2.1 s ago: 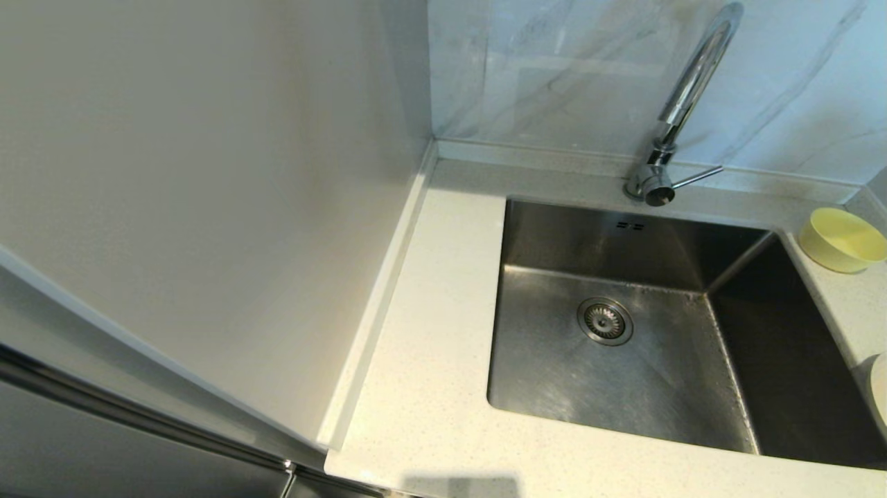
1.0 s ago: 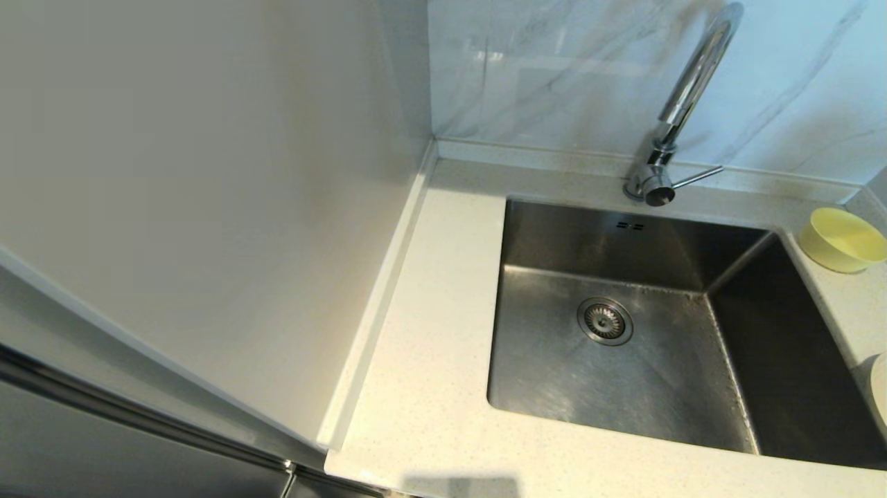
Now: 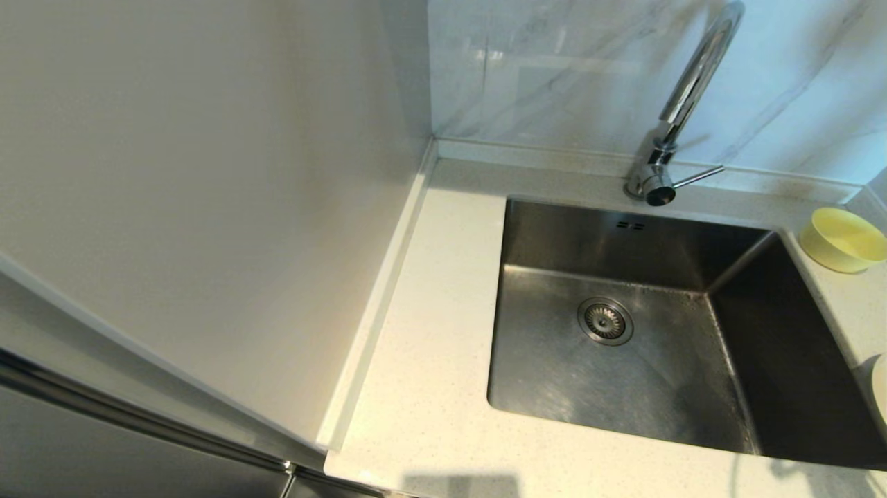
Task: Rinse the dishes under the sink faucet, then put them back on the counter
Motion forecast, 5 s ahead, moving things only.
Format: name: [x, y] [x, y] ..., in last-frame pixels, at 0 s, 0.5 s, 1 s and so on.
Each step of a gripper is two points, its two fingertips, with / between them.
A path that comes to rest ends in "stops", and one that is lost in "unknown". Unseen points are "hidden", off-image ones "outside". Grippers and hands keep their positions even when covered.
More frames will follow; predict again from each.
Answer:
robot's right gripper: outside [818, 140]/[820, 141] [729, 148]/[730, 149] [736, 124]/[737, 124] [734, 143]/[736, 144] [729, 160]/[730, 160] [727, 187]/[728, 188] [799, 171]/[801, 171] [843, 201]/[844, 202] [834, 219]/[872, 222] [827, 230]/outside

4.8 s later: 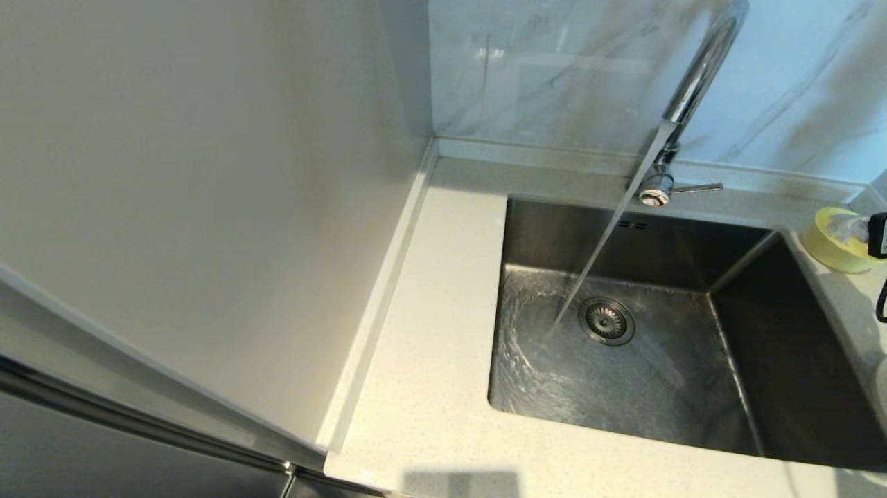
yellow bowl: [843, 241] [843, 241] [843, 241] [843, 241] [843, 241] [837, 248] [832, 256] [755, 264] [686, 253] [638, 258] [618, 260]
robot's right gripper: [833, 220]/outside [812, 248]/[873, 230] [799, 238]/[859, 217] [792, 242]/[852, 222] [805, 237]/[838, 226] [822, 231]/[823, 230] [809, 258]/[810, 258] [744, 268]/[744, 268] [680, 252]/[681, 250] [636, 267]/[636, 266] [607, 268]/[607, 267]

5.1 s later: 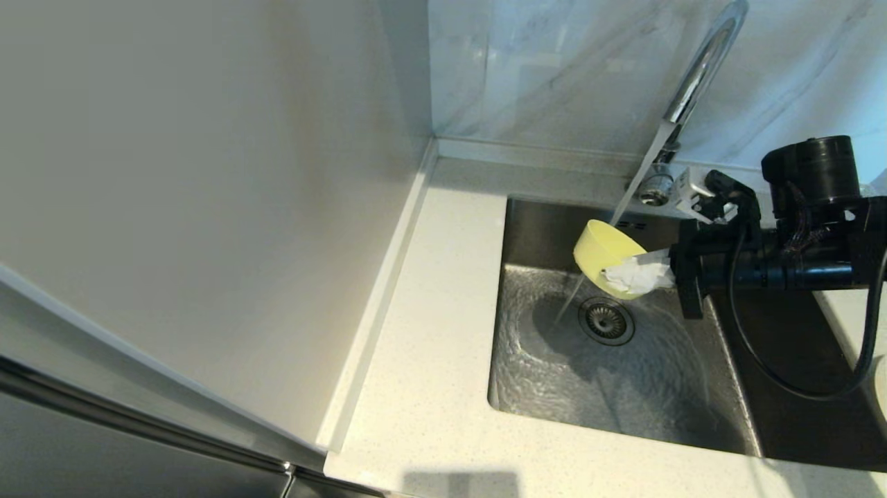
yellow bowl: [613, 260] [610, 260] [607, 260] [618, 274] [653, 294] [683, 262] [697, 235] [674, 225] [655, 230] [666, 234] [761, 238]
robot's right gripper: [606, 268]/[606, 267] [601, 268]/[602, 267] [592, 265]/[593, 264] [592, 269]/[593, 268] [643, 305]/[644, 305] [684, 238]/[684, 238] [716, 184]/[715, 185] [688, 182]/[687, 184] [665, 188]/[664, 189] [676, 197]/[676, 198] [765, 218]/[765, 218]

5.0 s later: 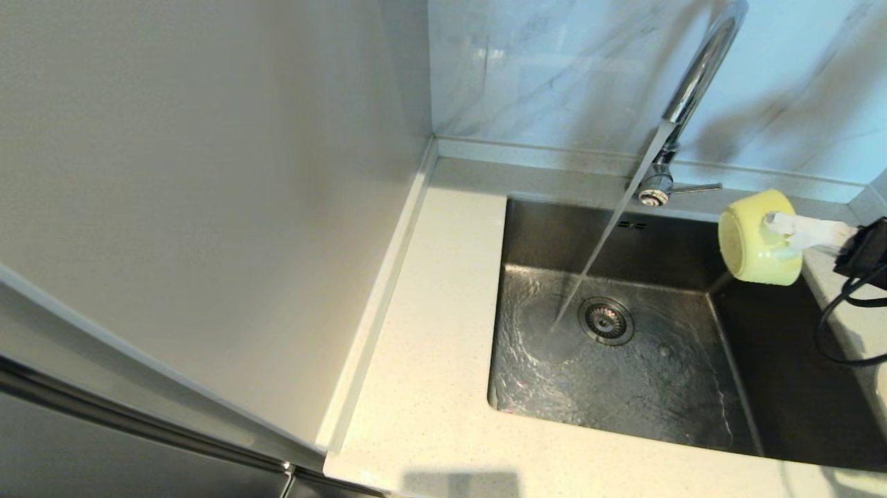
yellow bowl: [761, 238] [782, 254] [804, 270] [809, 258] [805, 227] [800, 213] [793, 270] [778, 362] [822, 255] [855, 175] [863, 170]
robot's right gripper: [765, 218]/[765, 218] [820, 226]/[822, 225] [779, 281]/[780, 281] [769, 259]/[770, 259] [761, 209]/[763, 209] [749, 250]/[751, 250] [771, 248]/[773, 248] [740, 401]/[742, 400] [822, 211]/[824, 211] [816, 152]/[818, 151] [840, 183]/[841, 183]

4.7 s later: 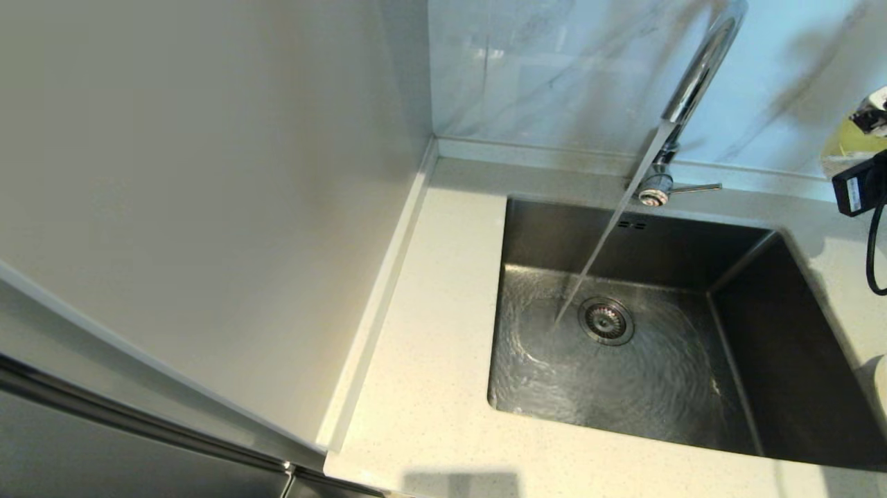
yellow bowl: [863, 152] [863, 186] [863, 221] [863, 246] [862, 253] stops
robot's right gripper: [828, 163]/[830, 163] [839, 202]/[840, 202] [834, 228]/[835, 228] [829, 246]/[835, 244] [819, 236]/[864, 228] outside outside outside outside outside outside

